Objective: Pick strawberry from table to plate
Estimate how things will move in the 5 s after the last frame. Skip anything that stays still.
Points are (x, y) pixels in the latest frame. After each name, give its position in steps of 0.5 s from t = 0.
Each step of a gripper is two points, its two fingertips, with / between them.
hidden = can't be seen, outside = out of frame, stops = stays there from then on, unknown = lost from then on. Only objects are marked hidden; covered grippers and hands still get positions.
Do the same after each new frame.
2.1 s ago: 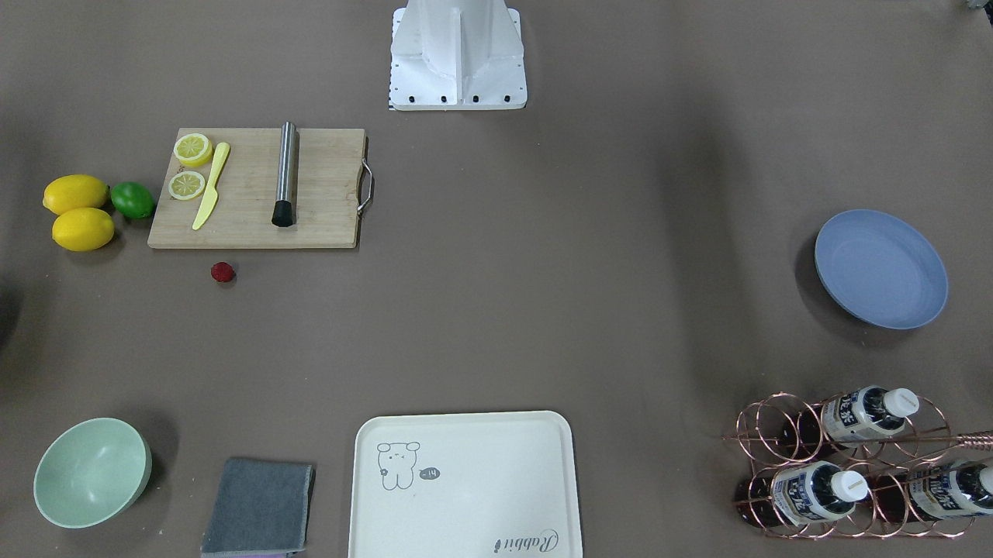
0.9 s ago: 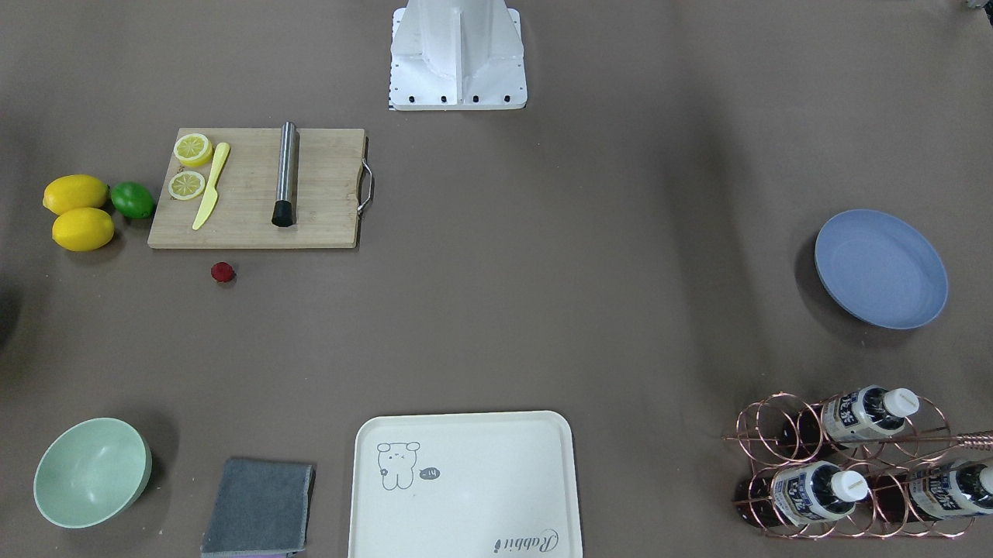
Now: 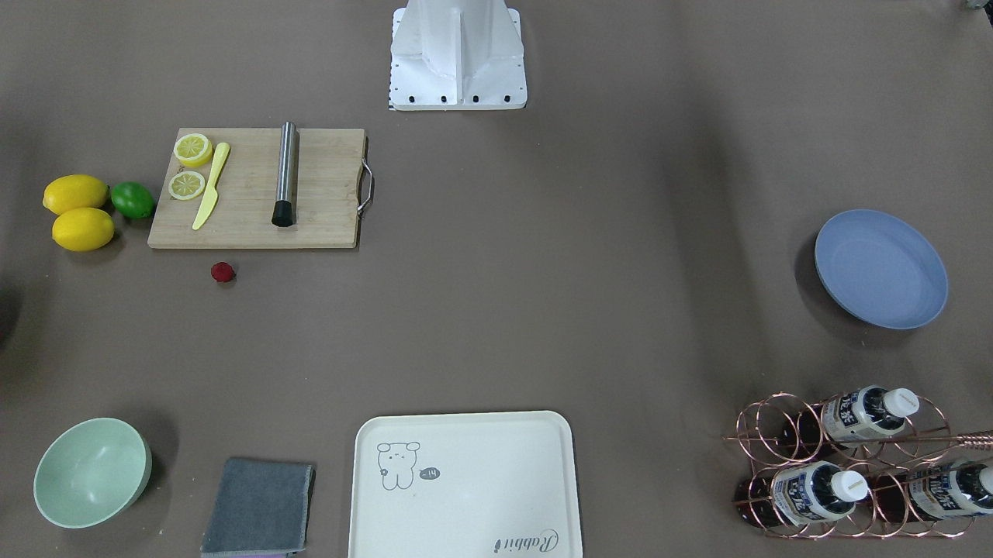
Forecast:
robot's left gripper: outside outside outside outside outside outside/(991, 223) outside/(963, 259) (987, 293)/(935, 284) (976, 291)/(926, 281) (961, 289)/(928, 283) (935, 287)/(923, 285)
robot's right gripper: outside outside outside outside outside outside outside (3, 287)/outside (20, 293)/outside stops

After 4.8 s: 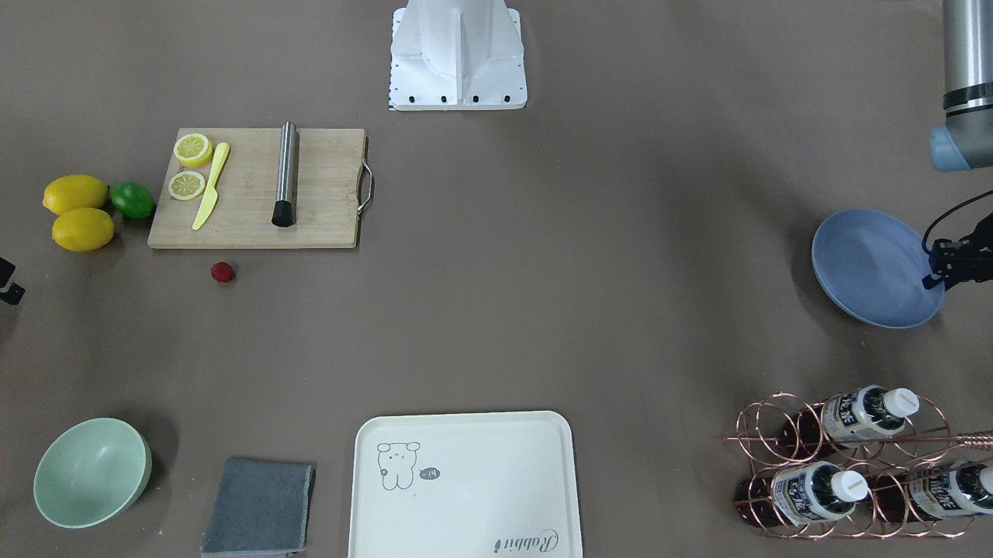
blue plate: (878, 268) (859, 274) (811, 275) (694, 268) (577, 261) (503, 256) (478, 253) (458, 251) stops
robot's left gripper: (939, 288)/(926, 285) (923, 287)/(920, 286) (890, 287)/(888, 287) (800, 281)/(798, 281) (648, 258)/(646, 258) (539, 244)/(537, 244) (522, 239)/(520, 239) (536, 237)/(509, 236) (553, 236)/(508, 235) (555, 235)/(510, 234) (563, 235)/(518, 233)
robot's right gripper: (21, 296)/outside (21, 295)/outside (24, 294)/outside (66, 296)/(0, 296) (134, 292)/(71, 294) (207, 286)/(148, 286) (229, 280)/(172, 281) (239, 276)/(184, 277) (243, 274)/(190, 275) (247, 272)/(203, 273) (236, 280)/(217, 281)

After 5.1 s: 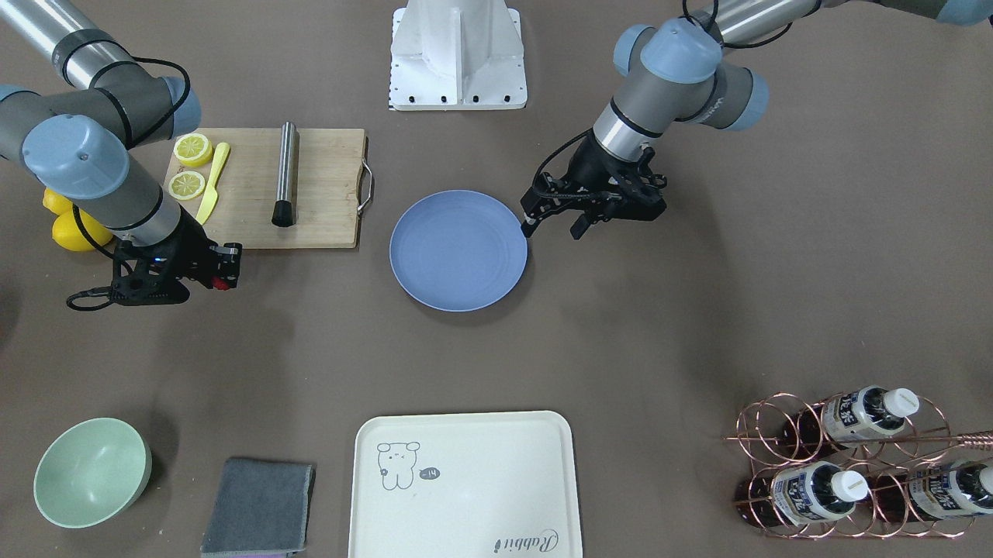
red strawberry: (222, 281) (307, 257) (392, 234) (428, 230) (445, 233) (452, 242) stops
robot's left gripper: (573, 238)/(527, 235) (682, 279)/(627, 266) (792, 298)/(732, 282) (845, 291)/(787, 275) (874, 288)/(815, 273) (884, 289)/(825, 275) (899, 282)/(841, 269) (958, 274)/(895, 259) outside outside outside
robot's right gripper: (237, 282)/(217, 282) (305, 274)/(285, 275) (405, 241)/(386, 241) (450, 229)/(431, 228) (457, 241)/(439, 240) (465, 253)/(447, 253) (484, 235)/(436, 235) (405, 223)/(346, 220) (173, 246)/(101, 250) outside outside

